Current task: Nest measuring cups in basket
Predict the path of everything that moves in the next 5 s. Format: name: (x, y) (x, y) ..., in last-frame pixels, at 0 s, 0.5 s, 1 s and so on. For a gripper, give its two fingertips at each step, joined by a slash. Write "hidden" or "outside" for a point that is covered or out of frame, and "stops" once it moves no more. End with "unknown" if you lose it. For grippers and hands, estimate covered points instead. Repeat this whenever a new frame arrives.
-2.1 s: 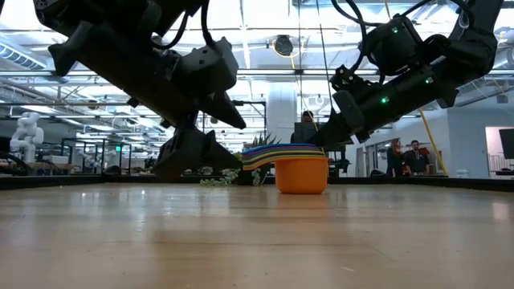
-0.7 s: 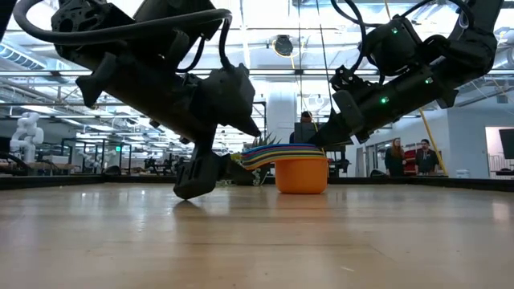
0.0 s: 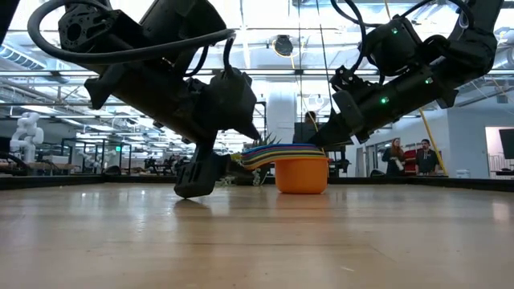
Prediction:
stack of colorful measuring cups: (292, 166) (293, 164) (298, 160) (304, 157) (319, 156) (323, 157) (322, 157) (320, 157) (321, 157) (326, 158) (327, 158)
robot's left gripper: (259, 141)/(251, 177) (261, 143)/(256, 167) (261, 140)/(260, 155) (267, 135)/(266, 146) (268, 141)/(268, 152) (268, 142)/(268, 153) (267, 142)/(267, 152) (267, 141)/(267, 151) (268, 141)/(269, 151) (271, 136)/(272, 150) (274, 127)/(282, 150)
robot's right gripper: (311, 162)/(311, 162) (311, 162)/(311, 162) (311, 163)/(311, 163) (312, 160)/(312, 160) (306, 138)/(311, 139) (301, 95)/(306, 96) (279, 144)/(282, 127) (279, 157)/(281, 145) (283, 157)/(284, 147) (284, 154)/(285, 149) (286, 153)/(286, 148)

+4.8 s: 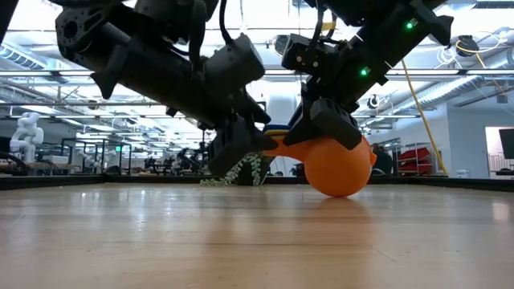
stack of colorful measuring cups: (328, 158) (327, 158) (327, 158) (324, 137) (319, 102) (260, 22) hidden hidden hidden hidden hidden
robot's left gripper: (270, 120)/(276, 144) (276, 136)/(280, 150) (278, 139)/(280, 146) (279, 139)/(281, 146) (269, 99)/(270, 106) (214, 2)/(213, 9) outside outside outside outside outside
robot's right gripper: (286, 153)/(287, 148) (285, 153)/(286, 148) (285, 153)/(286, 148) (287, 130)/(289, 122) (325, 35)/(328, 39) outside/(363, 5) outside/(375, 4) outside/(350, 3) outside/(338, 23) outside/(336, 32) (309, 22)/(319, 49)

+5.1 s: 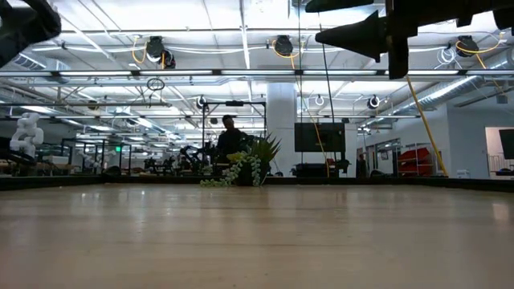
stack of colorful measuring cups: hidden hidden hidden hidden (50, 65) (79, 74) (108, 84) (124, 88) (95, 108) (95, 140) (57, 142)
translucent gray plastic basket: hidden hidden hidden hidden (47, 152) (61, 151) (75, 150) (87, 149) stops
robot's left gripper: outside outside outside outside (36, 12)/(28, 27) (55, 0)/(51, 16) (73, 20)/(67, 34) (91, 44)/(87, 59) (71, 57)/(66, 72) (67, 92)/(56, 113) (49, 98)/(32, 123)
robot's right gripper: (307, 25)/(317, 50) (301, 14)/(312, 40) (299, 18)/(310, 43) (296, 14)/(306, 39) outside/(317, 9) outside/(327, 12) outside/(333, 14) outside/(333, 14) (321, 3)/(330, 17) stops

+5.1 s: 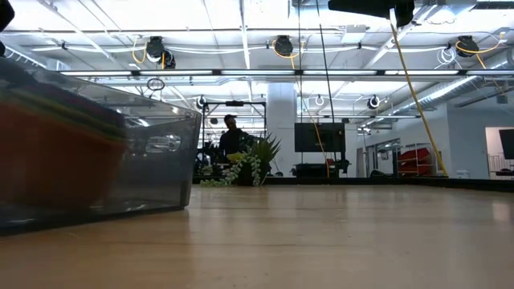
stack of colorful measuring cups: (50, 143) (26, 148) (11, 151) (10, 151) (10, 151) (8, 149) (6, 146) (4, 146) (2, 151) stops
translucent gray plastic basket: (85, 149) (72, 150) (64, 151) stops
robot's left gripper: (47, 96)/(24, 128) (34, 100)/outside (6, 117)/outside (22, 100)/outside (33, 153)/(17, 155) (24, 160)/(2, 161) outside outside outside outside outside

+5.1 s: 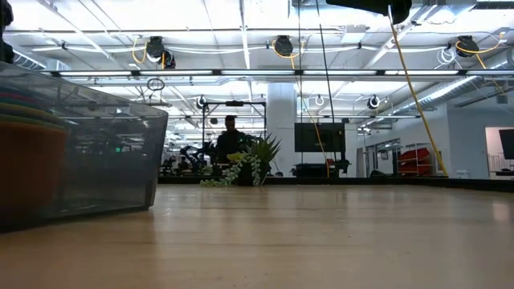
stack of colorful measuring cups: (2, 151) (3, 148) (4, 146) (13, 153) (18, 154) (18, 154) (18, 154) (18, 154) (14, 153) (0, 149) (0, 144)
translucent gray plastic basket: (66, 150) (65, 148) (65, 147) (64, 146) (64, 146) (64, 146) (64, 146) (64, 146) (61, 146) (47, 144) (40, 143)
robot's right gripper: outside/(327, 10) outside/(327, 10) outside/(327, 10) outside/(327, 10) outside/(327, 10) outside/(294, 10) (193, 68)/(209, 81) (171, 119)/(184, 129) (156, 144)/(169, 152) (140, 135)/(155, 148) (139, 130)/(155, 144)

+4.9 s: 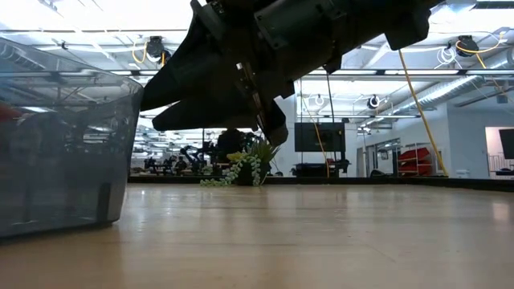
translucent gray plastic basket: (40, 143) (41, 143) (36, 142) (31, 141) (29, 141) (19, 142) (11, 143) (6, 145) (1, 147) stops
robot's left gripper: outside outside outside outside outside outside (24, 7)/outside (45, 42)/(37, 36) (67, 47)/(62, 43) (108, 34)/(101, 27) (130, 75)/(121, 66)
robot's right gripper: (139, 130)/(155, 144) (138, 127)/(154, 141) (134, 121)/(151, 140) (124, 103)/(144, 128) (127, 98)/(147, 123) (107, 133)/(121, 146) (34, 137)/(53, 152) outside outside (51, 93)/(70, 106) (271, 55)/(275, 59)

